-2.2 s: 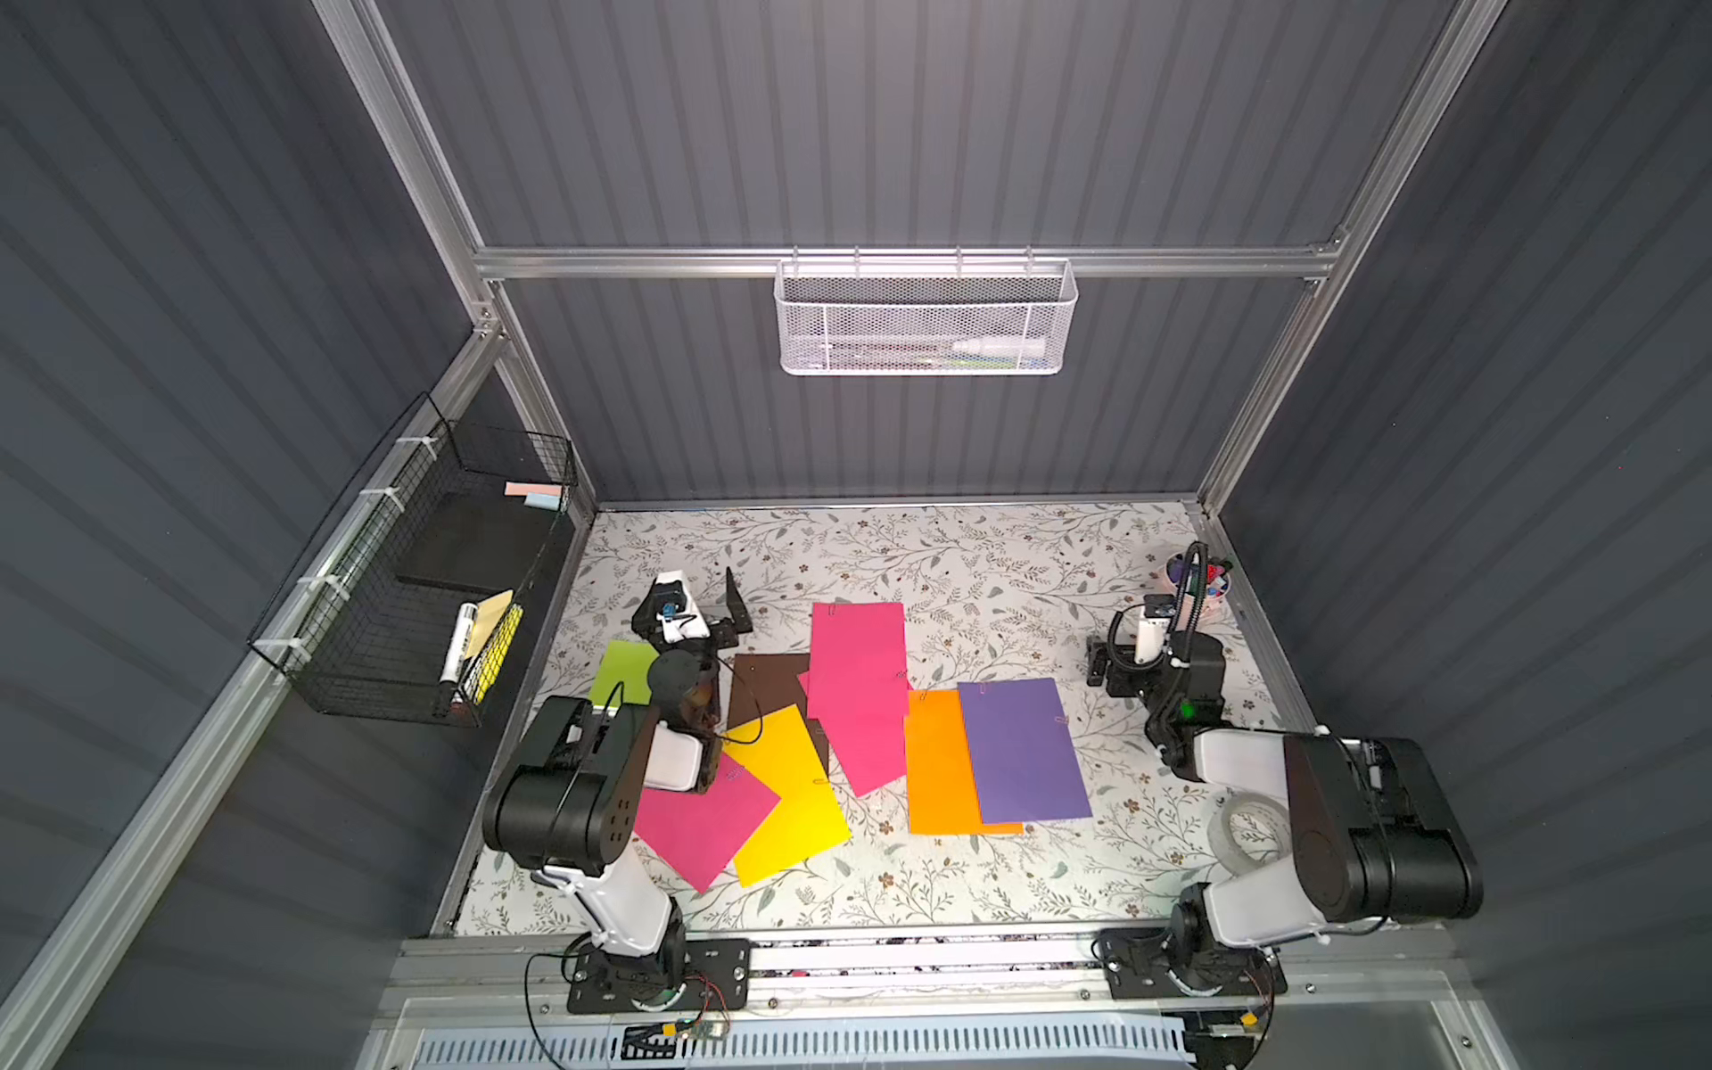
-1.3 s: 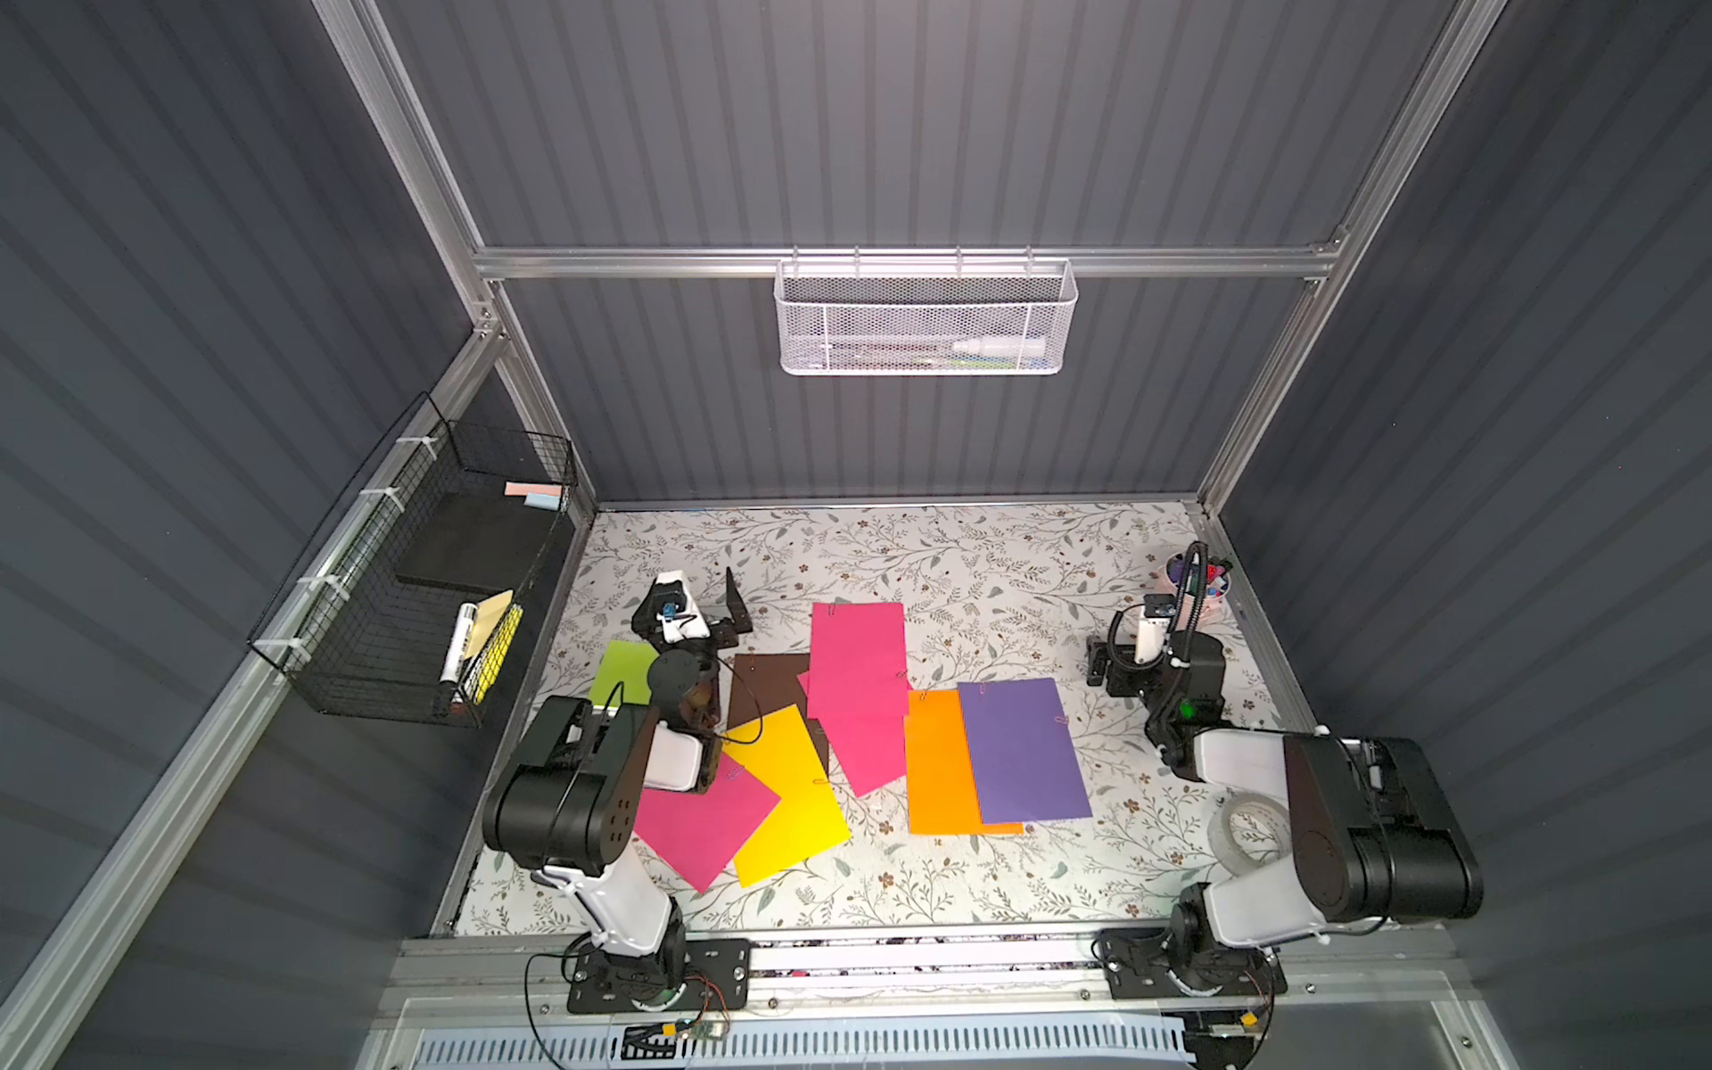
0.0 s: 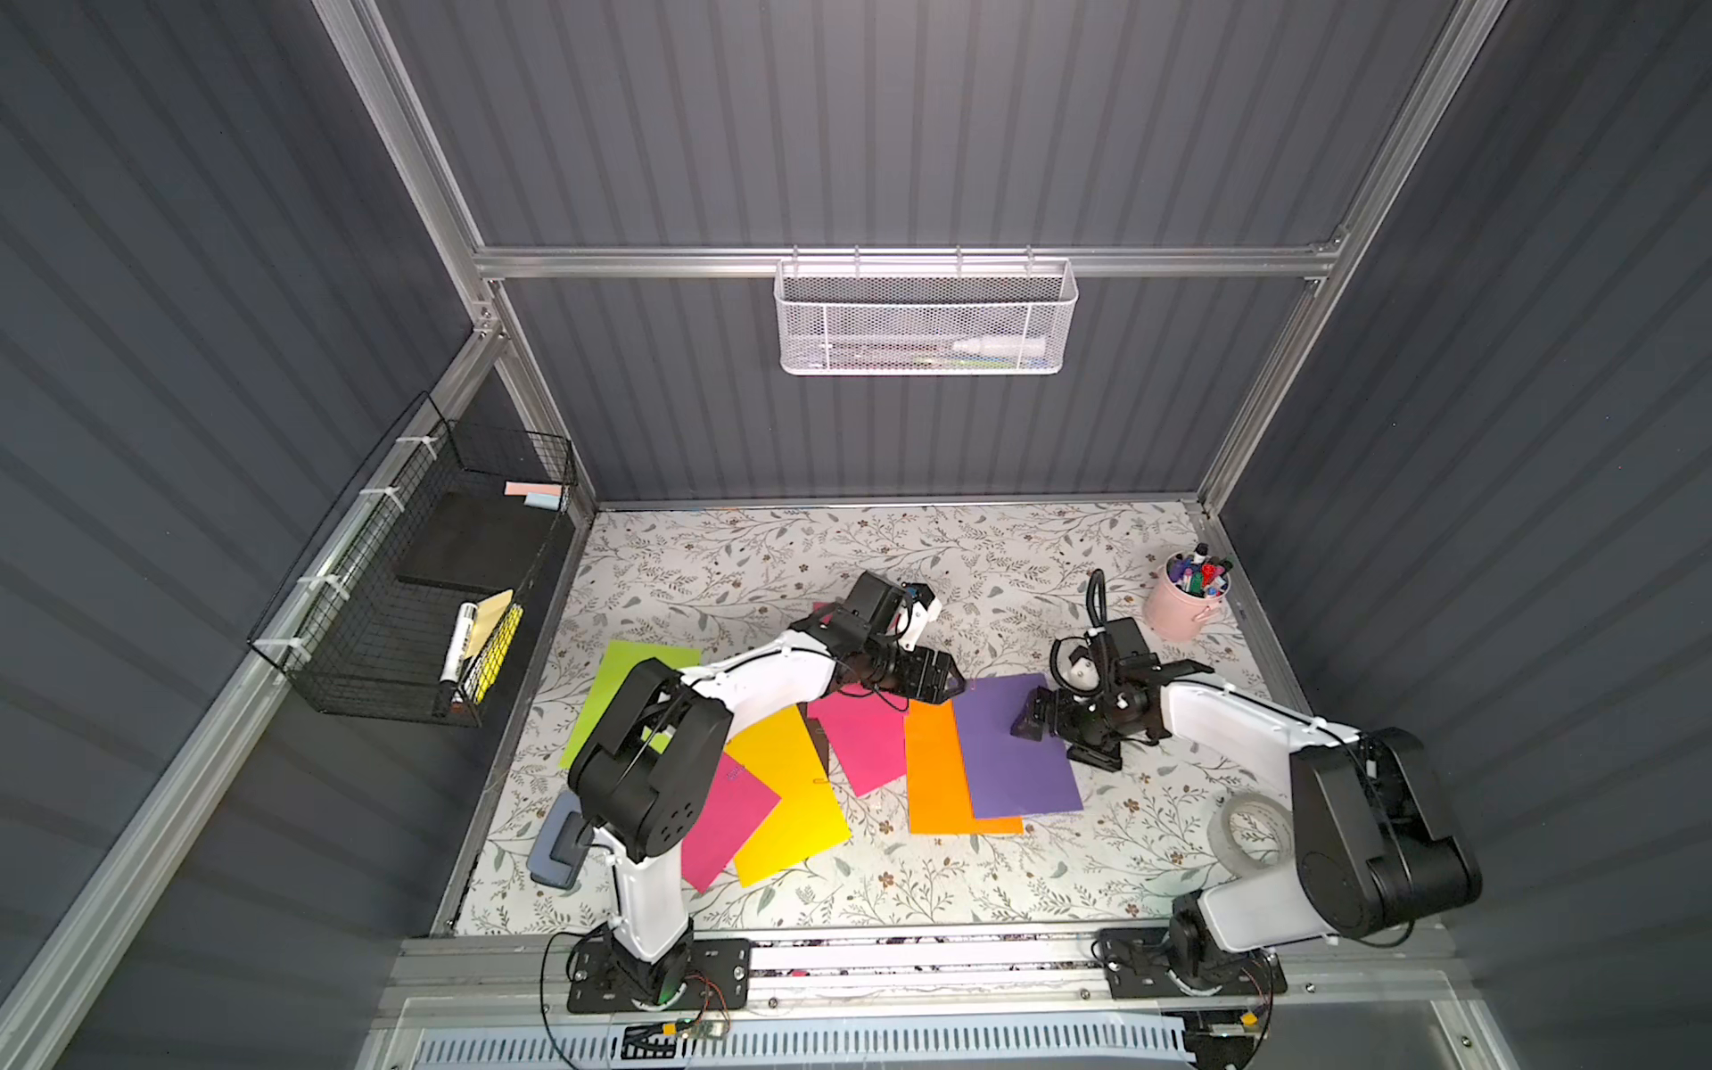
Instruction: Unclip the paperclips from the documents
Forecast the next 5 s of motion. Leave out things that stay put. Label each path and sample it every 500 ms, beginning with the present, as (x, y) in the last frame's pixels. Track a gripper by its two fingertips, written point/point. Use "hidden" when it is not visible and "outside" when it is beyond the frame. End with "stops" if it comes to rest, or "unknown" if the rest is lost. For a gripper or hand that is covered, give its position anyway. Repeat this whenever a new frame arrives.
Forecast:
purple paper document: (1017, 744) (995, 736) (990, 735) (978, 732) (977, 732) (987, 736) (999, 720) (1004, 675) (991, 650) (974, 658) (966, 663)
robot's left gripper: (922, 675)/(962, 682) (924, 712)/(966, 713) (929, 723)/(971, 721) (930, 726)/(975, 720) (932, 730)/(968, 722) (933, 735)/(967, 727) (927, 731)/(963, 722) (930, 615)/(968, 610) (949, 613)/(976, 612) (960, 603)/(975, 605) (961, 604)/(963, 604)
robot's right gripper: (1015, 732)/(1069, 756) (1005, 723)/(1056, 745) (995, 714)/(1042, 733) (977, 719)/(1016, 737) (971, 729)/(997, 744) (978, 747)/(990, 753) (1001, 725)/(1013, 730) (1002, 672)/(1010, 676) (990, 649)/(995, 652) (977, 662)/(983, 665) (971, 671)/(980, 674)

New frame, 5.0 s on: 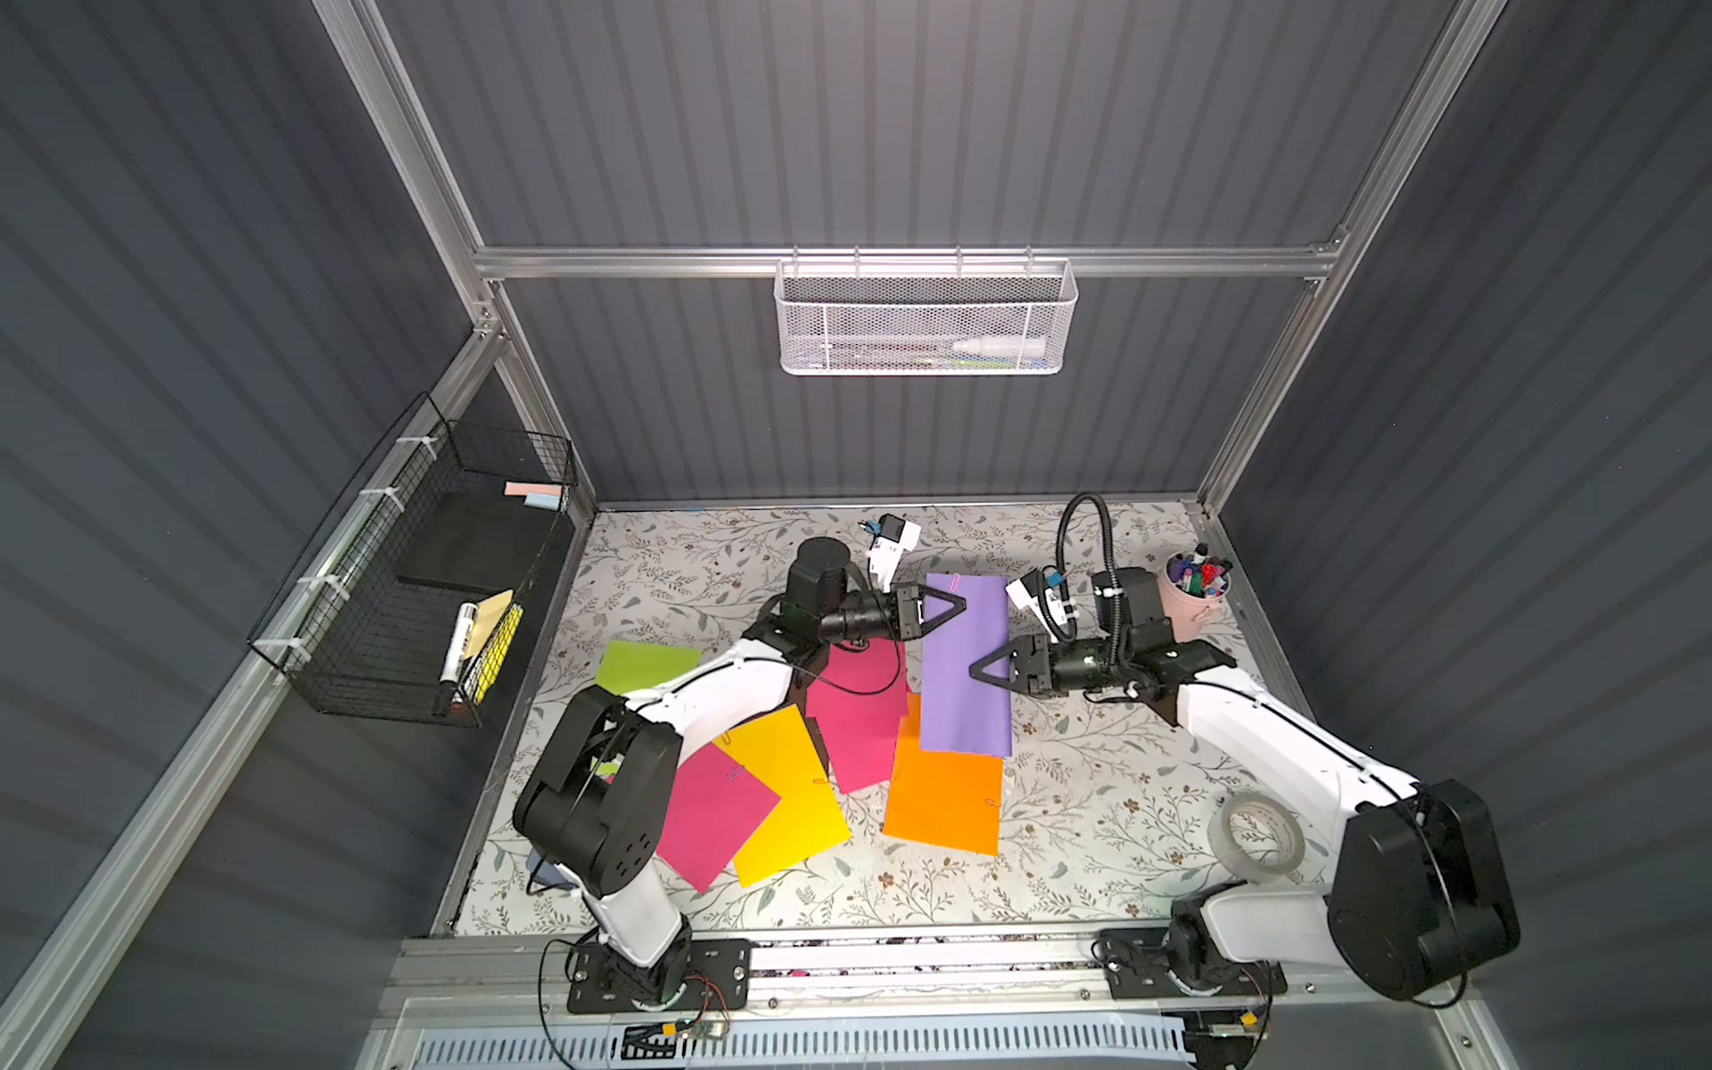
purple paper document: (966, 663) (956, 655) (940, 631) (945, 671) stops
robot's right gripper: (971, 671)/(980, 674) (987, 667)/(1017, 668) (1019, 618)/(1060, 588) (990, 586)/(992, 564) (977, 606)/(975, 592) (977, 615)/(975, 606) stops

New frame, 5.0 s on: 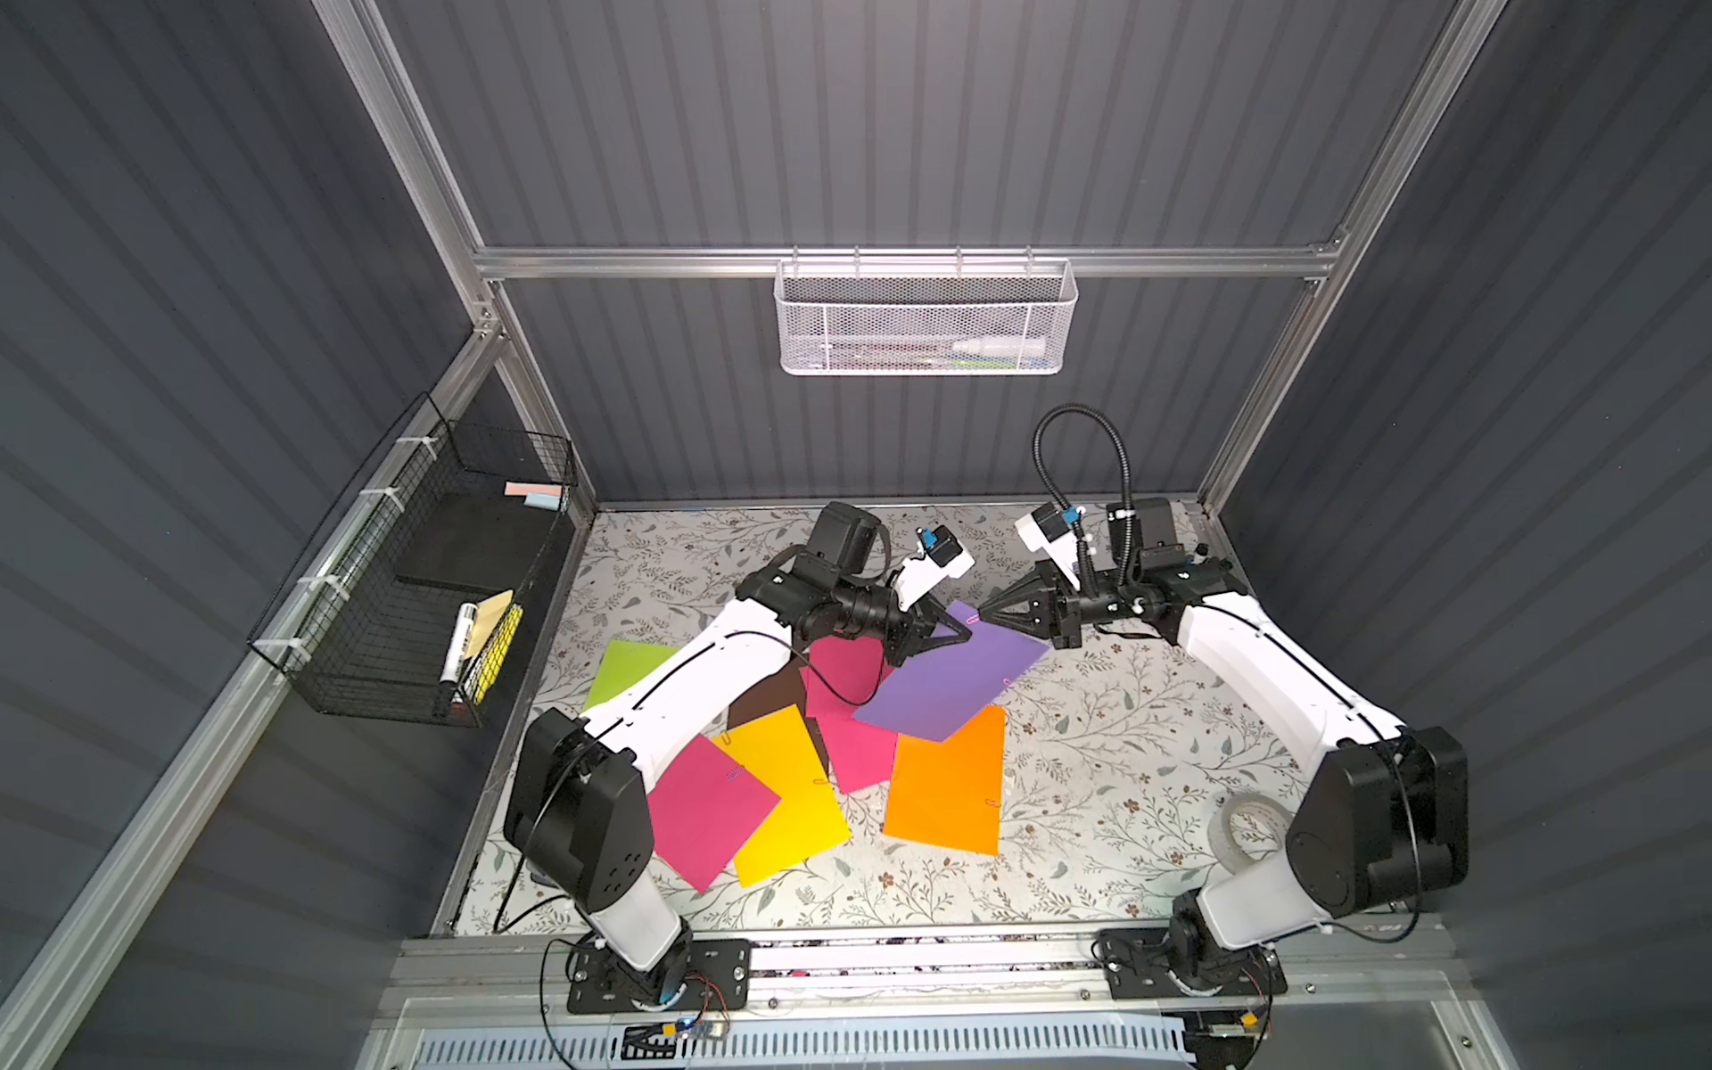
purple paper document: (950, 671) (938, 673) (938, 661) (946, 637) (953, 615) (955, 613) (950, 610) (944, 605) stops
robot's left gripper: (966, 632)/(966, 633) (958, 638)/(959, 638) (959, 627)/(959, 627) (970, 606)/(970, 607) (955, 571)/(955, 572) (954, 573)/(954, 573) (946, 567)/(946, 567) (942, 568)/(942, 569) (942, 568)/(942, 568) (942, 567)/(948, 587) (946, 570)/(947, 571)
robot's right gripper: (981, 614)/(981, 612) (997, 594)/(997, 593) (1042, 615)/(1043, 615) (1046, 644)/(1065, 654) (1037, 609)/(1051, 605) (1003, 604)/(1003, 584) (1035, 603)/(1040, 575) (1014, 599)/(1013, 570) (988, 571)/(987, 569) (985, 571)/(985, 570) (995, 588)/(986, 566)

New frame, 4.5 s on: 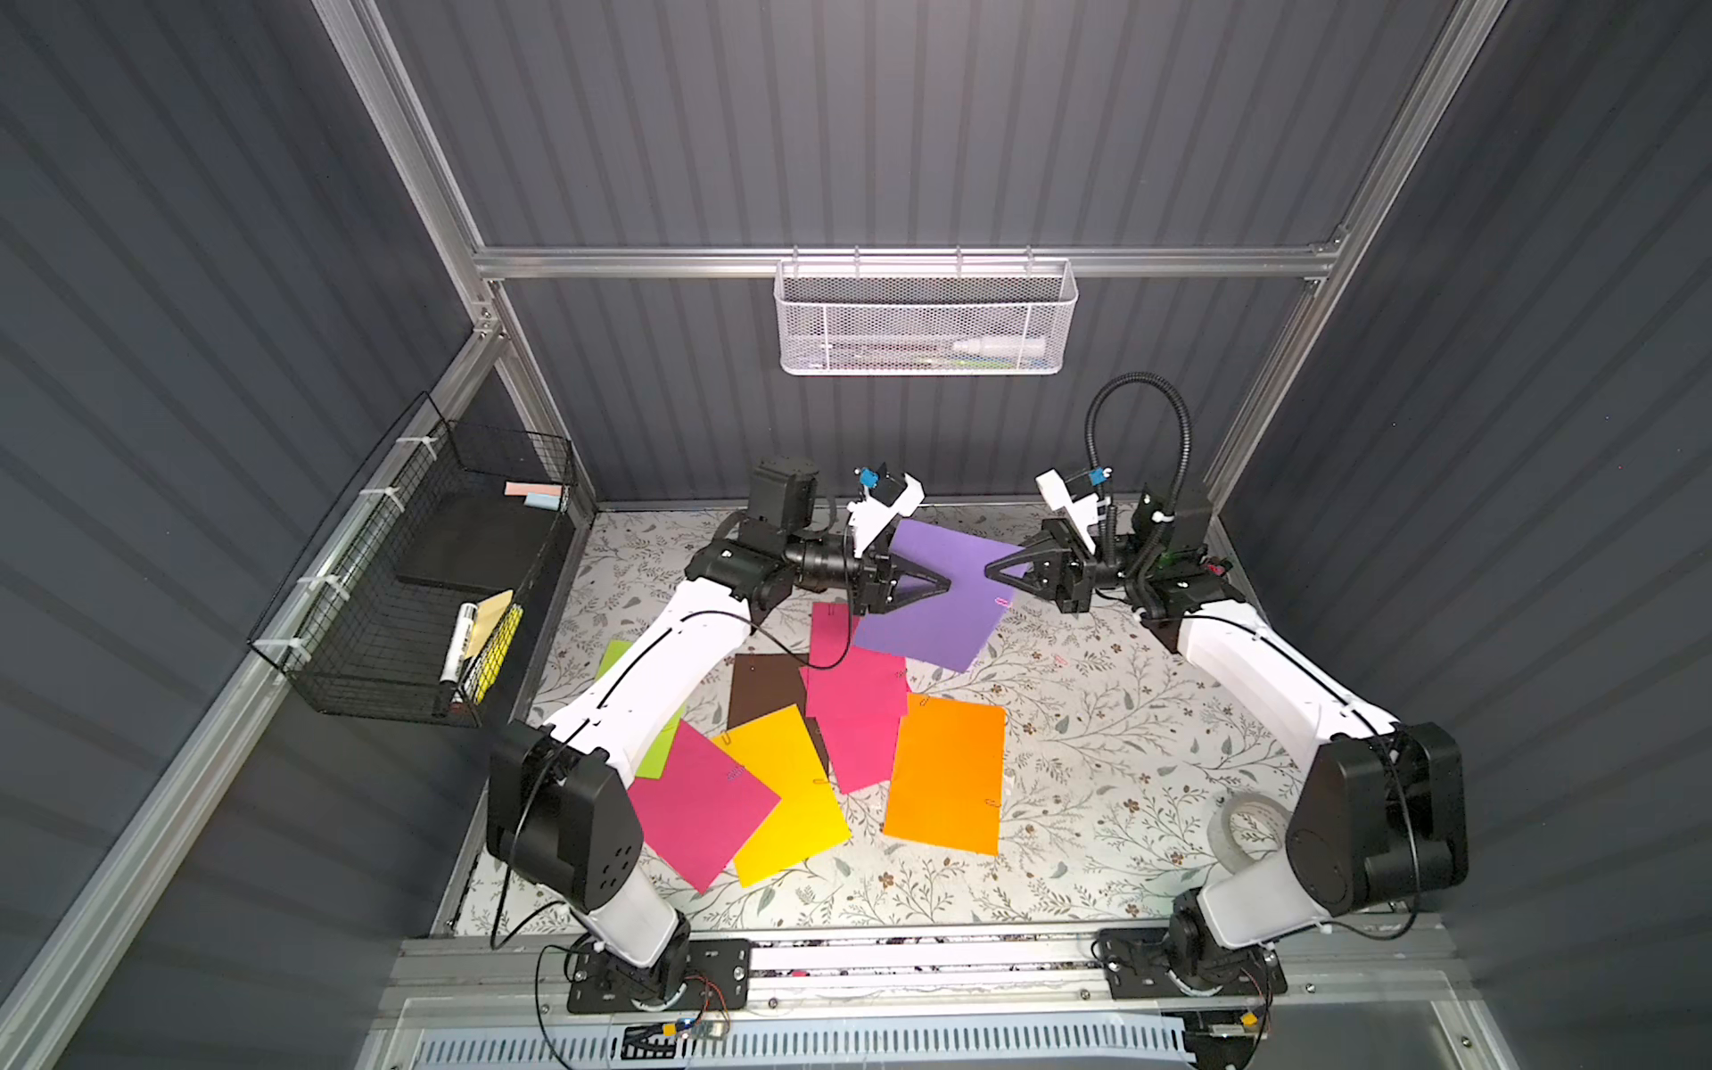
purple paper document: (936, 594) (938, 594) (939, 594) (941, 594) (936, 594) (923, 585) (903, 556) (832, 547) (744, 548) (736, 571) (734, 572)
robot's left gripper: (942, 567)/(948, 587) (946, 570)/(947, 571) (943, 564)/(943, 565) (942, 563)/(942, 564) (939, 564)/(939, 565) (923, 552)/(923, 552) (911, 527)/(911, 527) (796, 494)/(796, 494) (719, 513)/(719, 513) (652, 533)/(693, 509) (701, 524)/(751, 505)
robot's right gripper: (985, 571)/(985, 570) (995, 588)/(986, 566) (1002, 591)/(996, 577) (997, 587)/(996, 584) (997, 592)/(996, 590) (1005, 591)/(1005, 590) (1031, 646)/(1032, 647) (1037, 664)/(1052, 672) (1039, 657)/(1065, 670) (1004, 659)/(1032, 668) (952, 732)/(980, 730)

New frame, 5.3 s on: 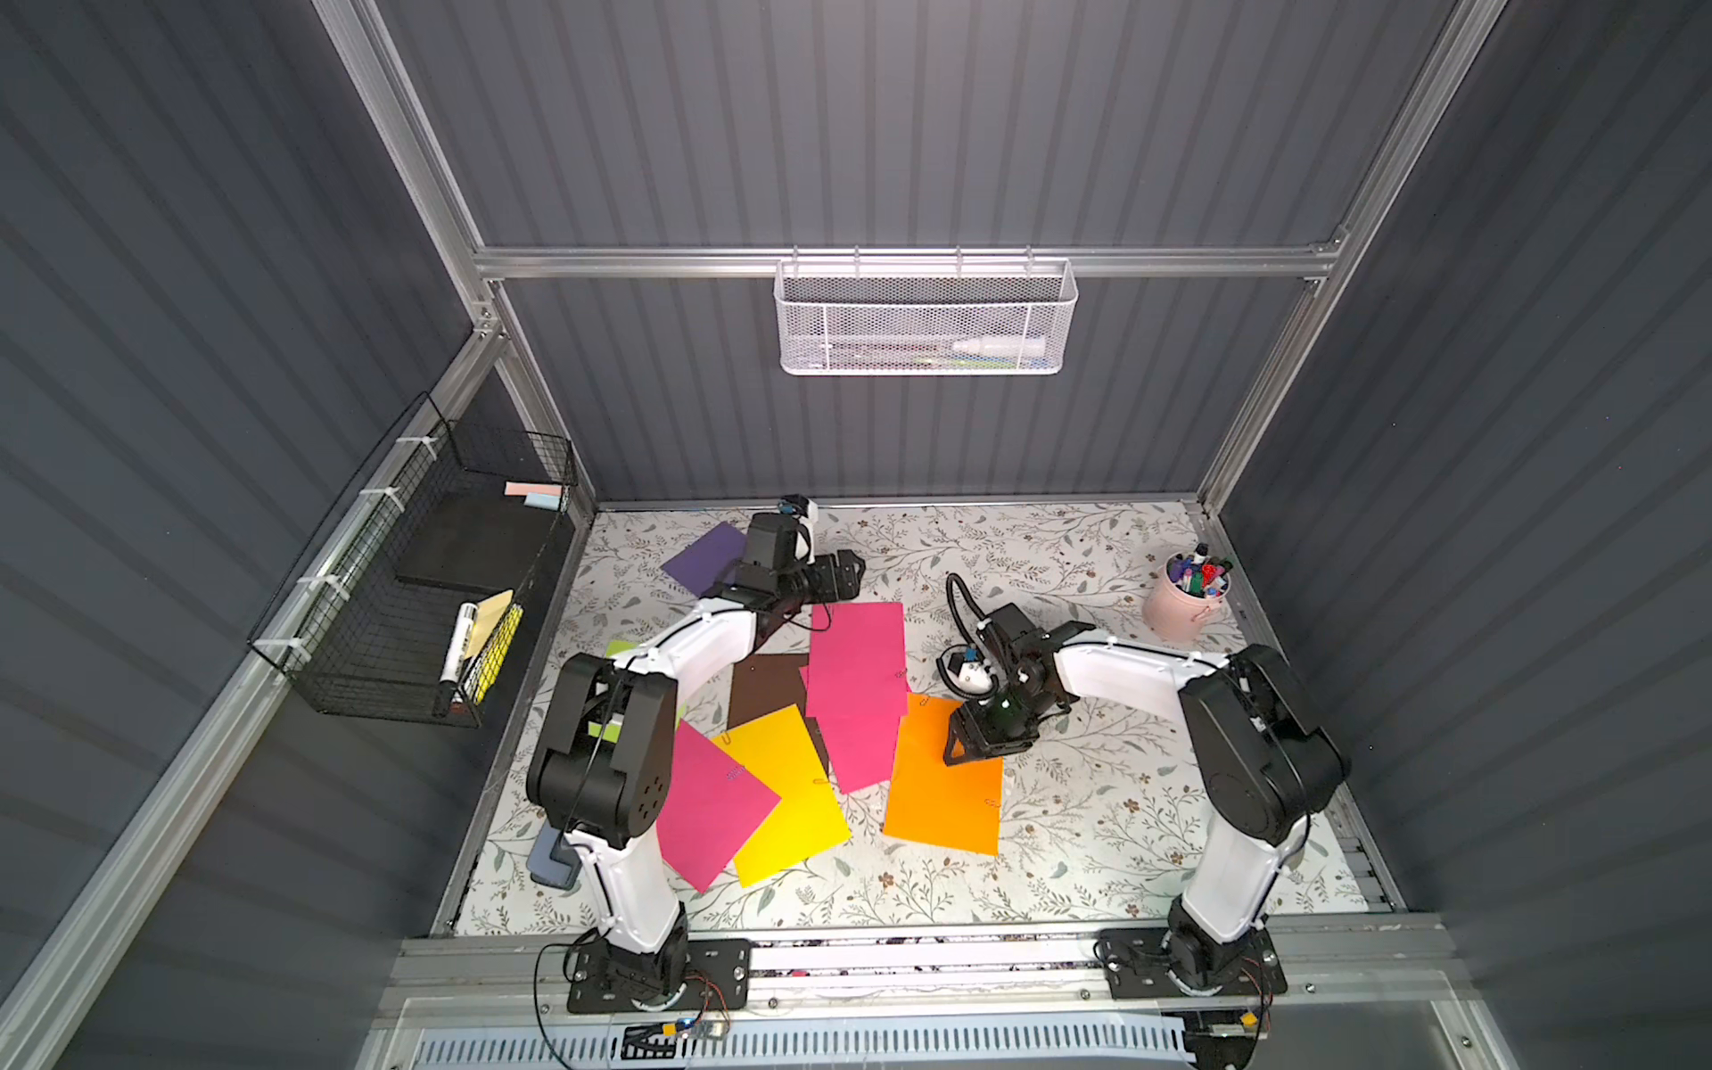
orange paper document: (947, 773) (985, 777) (995, 778) (1001, 781) (1007, 782) (1003, 772) (1005, 726) (1005, 704) (1002, 692) (1001, 687) (978, 670)
robot's left gripper: (810, 566)/(857, 561) (872, 613)/(914, 618) (945, 691)/(978, 699) (952, 704)/(982, 712) (963, 721)/(983, 727) (969, 722)/(990, 729) (940, 641)/(979, 649) (979, 645)/(994, 653) (989, 645)/(989, 645) stops
robot's right gripper: (948, 761)/(978, 757) (1003, 762)/(1038, 755) (1020, 745)/(1062, 755) (1020, 752)/(1064, 770) (1002, 728)/(1042, 747) (1003, 741)/(1015, 748) (1005, 683)/(1013, 686) (1003, 653)/(1011, 657) (998, 645)/(1006, 649) (1026, 655)/(1058, 656) (1036, 628)/(1062, 610)

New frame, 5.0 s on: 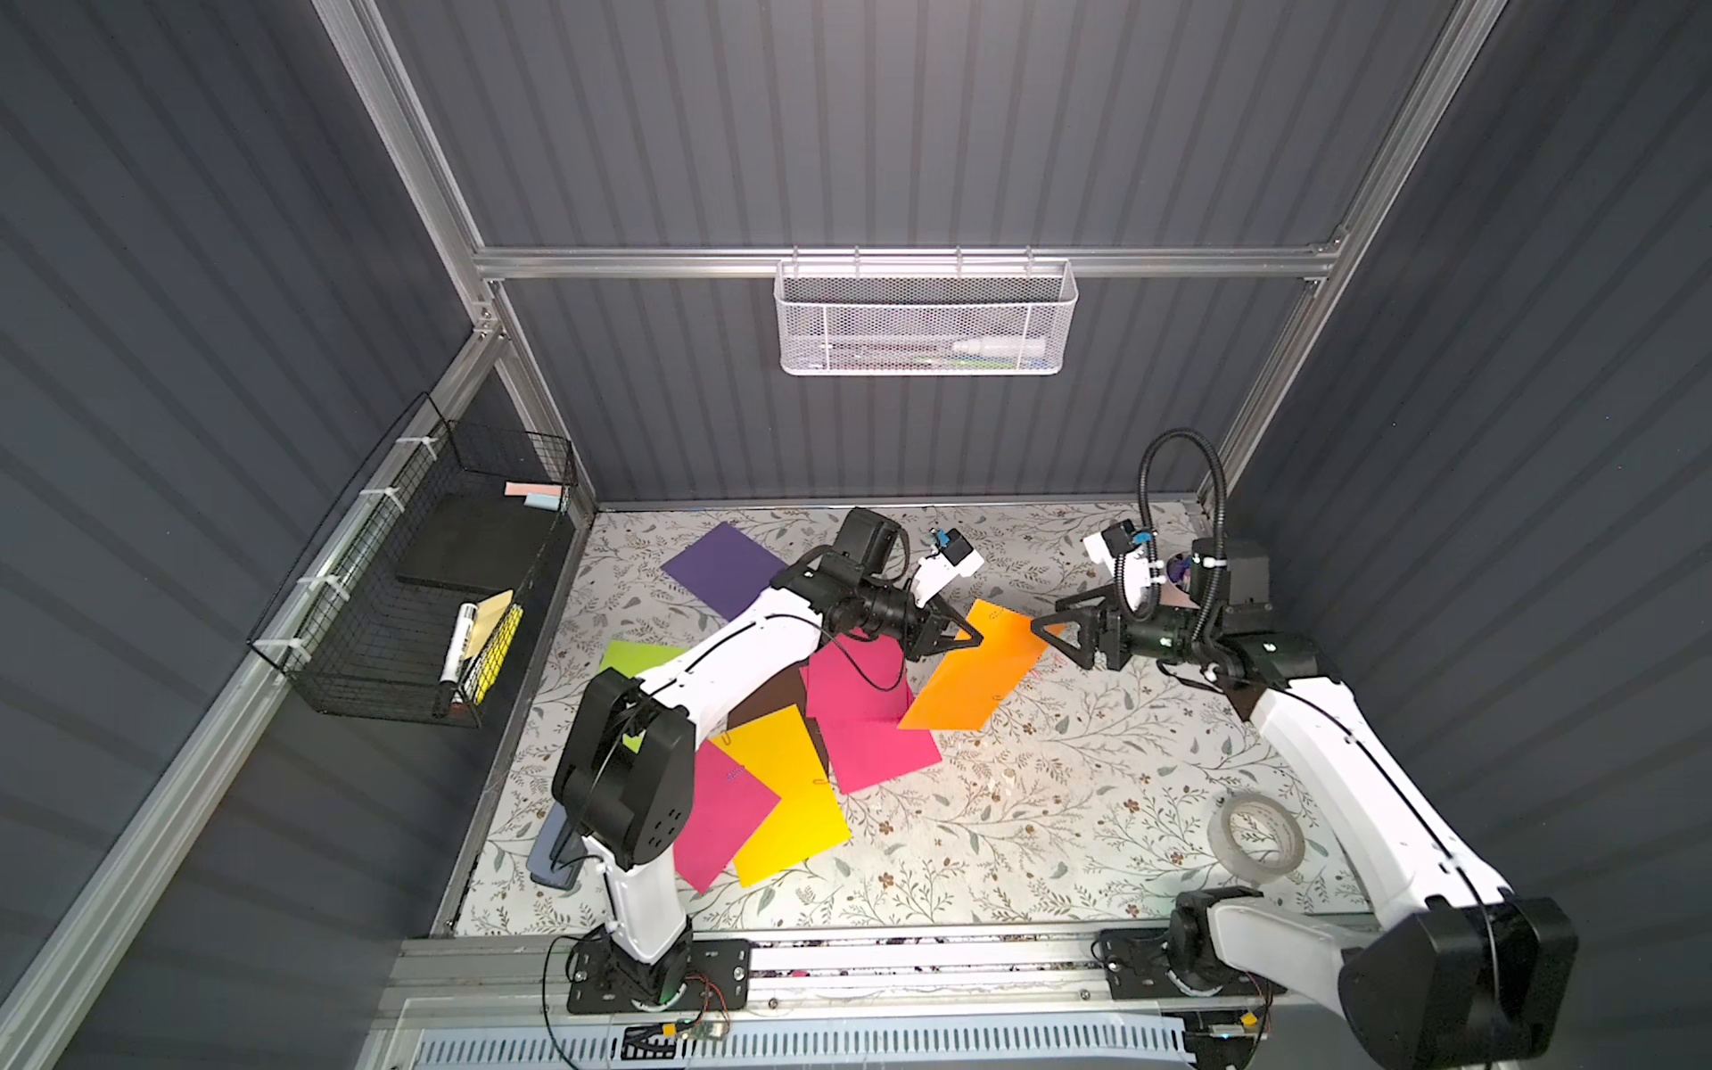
orange paper document: (976, 669) (986, 687) (990, 693) (991, 694) (992, 695) (992, 693) (982, 700) (984, 694) (984, 665) (979, 616) (984, 626)
robot's left gripper: (980, 639)/(981, 639) (987, 658)/(987, 659) (989, 660)/(989, 660) (988, 662)/(988, 662) (988, 662)/(988, 662) (989, 660)/(990, 660) (983, 666)/(983, 667) (984, 661)/(984, 662) (979, 634)/(979, 635) (968, 589)/(968, 589) (972, 594)/(972, 595)
robot's right gripper: (1034, 624)/(1058, 606) (1008, 619)/(1007, 604) (1004, 634)/(1005, 624) (1005, 635)/(1005, 632) (1009, 636)/(1009, 635) (1012, 636)/(1012, 635) (1022, 626)/(1022, 626) (1040, 656)/(1041, 657) (1040, 651)/(1061, 653) (1042, 640)/(1055, 628) (1027, 597)/(1027, 578)

